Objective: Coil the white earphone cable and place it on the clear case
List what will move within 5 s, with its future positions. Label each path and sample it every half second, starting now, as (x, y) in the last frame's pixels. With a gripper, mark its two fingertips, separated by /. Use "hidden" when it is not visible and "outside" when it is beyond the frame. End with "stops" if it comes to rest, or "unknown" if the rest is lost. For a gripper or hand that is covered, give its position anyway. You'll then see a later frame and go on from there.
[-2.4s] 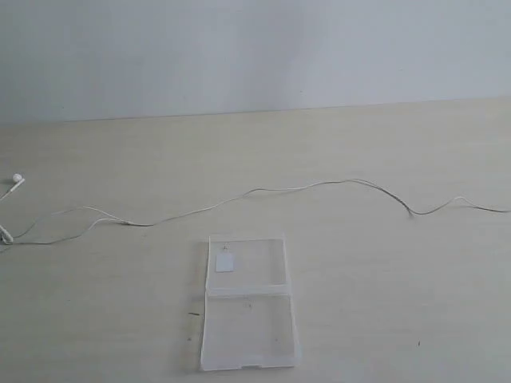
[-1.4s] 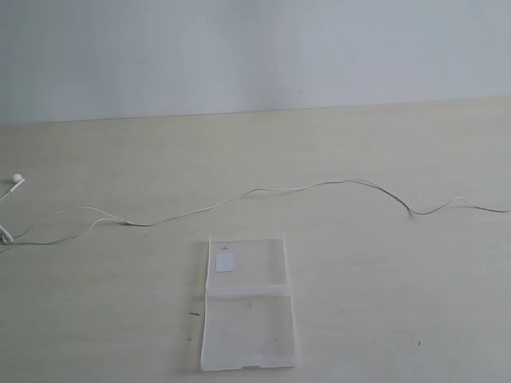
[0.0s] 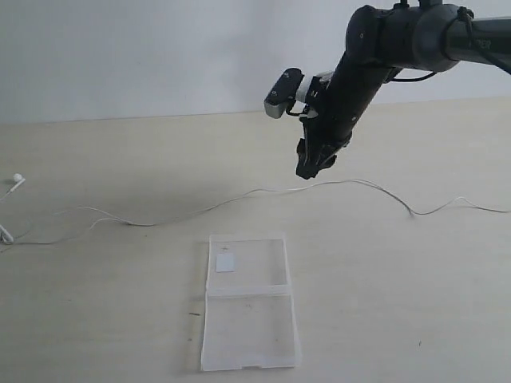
white earphone cable: (224, 205) (224, 205) (224, 205) (231, 192) (243, 170) (254, 146) (267, 126) (280, 124) (306, 112) (337, 140) (327, 144)
robot's left gripper: outside outside outside outside outside outside outside outside outside outside (289, 109)/(335, 131)
robot's right gripper: (301, 176)/(310, 155) (287, 190)/(293, 167) (288, 207)/(292, 184) (288, 195)/(289, 194) outside outside outside outside outside outside outside

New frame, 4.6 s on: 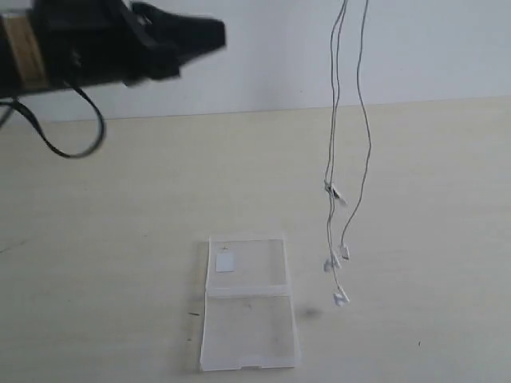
white earphone cable: (343, 148) (323, 144) (324, 128) (332, 133) (320, 139) (331, 146) (301, 127) (258, 101) (213, 115) (145, 120) (100, 130)
robot's left gripper: (231, 35)/(232, 35) (295, 115)/(343, 134) (293, 106)/(346, 124) (328, 109)/(383, 129) (330, 111)/(384, 131) (347, 89)/(379, 101) (350, 93)/(350, 93) outside outside outside outside
robot's right gripper: outside outside outside outside outside outside outside outside (404, 149)/(405, 149) (293, 193)/(326, 167) (310, 167)/(346, 132)

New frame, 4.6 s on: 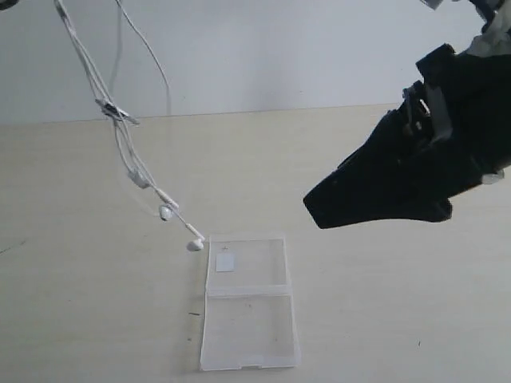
white earphone cable: (130, 120) (92, 132) (55, 144) (36, 156) (45, 167) (52, 174) (52, 164) (70, 148) (81, 132) (125, 133) (203, 172)
robot's left gripper: outside outside outside (25, 2)/(26, 2) (27, 5)/(28, 5) outside outside outside outside (33, 112)/(34, 112) (132, 183)/(133, 184)
robot's right gripper: (307, 213)/(338, 179) (294, 167)/(327, 128) (179, 132)/(199, 96) (71, 187)/(111, 141) outside/(24, 141) outside/(16, 124) outside (7, 113)/(9, 112) (34, 49)/(36, 47) (71, 69)/(72, 67) (194, 157)/(195, 154)

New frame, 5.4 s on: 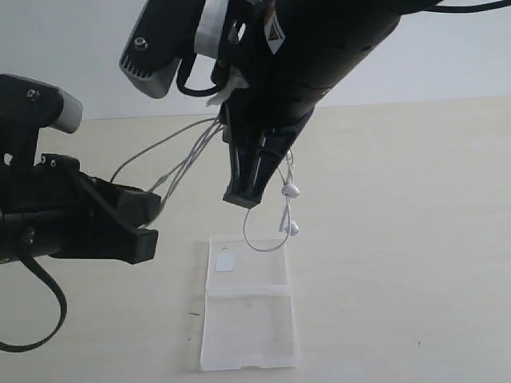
white earphone cable: (232, 176) (241, 167) (250, 159) (254, 190) (253, 249) (252, 296) (249, 298) (248, 304) (246, 308) (245, 312) (244, 313)
robot's left gripper: (139, 196)/(159, 204) (101, 176)/(152, 184) (76, 200)/(81, 201) outside outside outside outside outside outside outside outside
robot's right gripper: (234, 141)/(235, 139) (258, 144)/(259, 142) (245, 124)/(246, 123) (242, 167)/(244, 167) (249, 234)/(250, 233) (255, 267)/(256, 267) (251, 285)/(254, 284) (227, 294)/(275, 276) (229, 258)/(279, 239) (267, 199)/(283, 192) (289, 150)/(290, 150)

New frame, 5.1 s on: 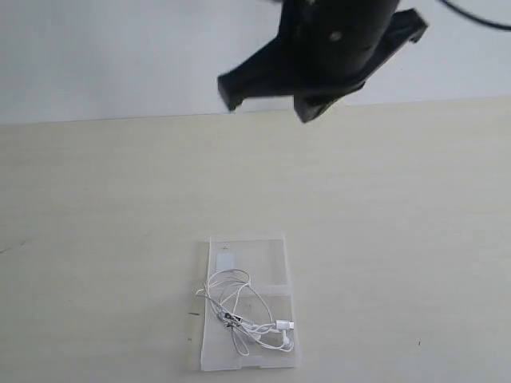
robot's right gripper: (302, 118)/(303, 118) outside outside outside outside outside stops

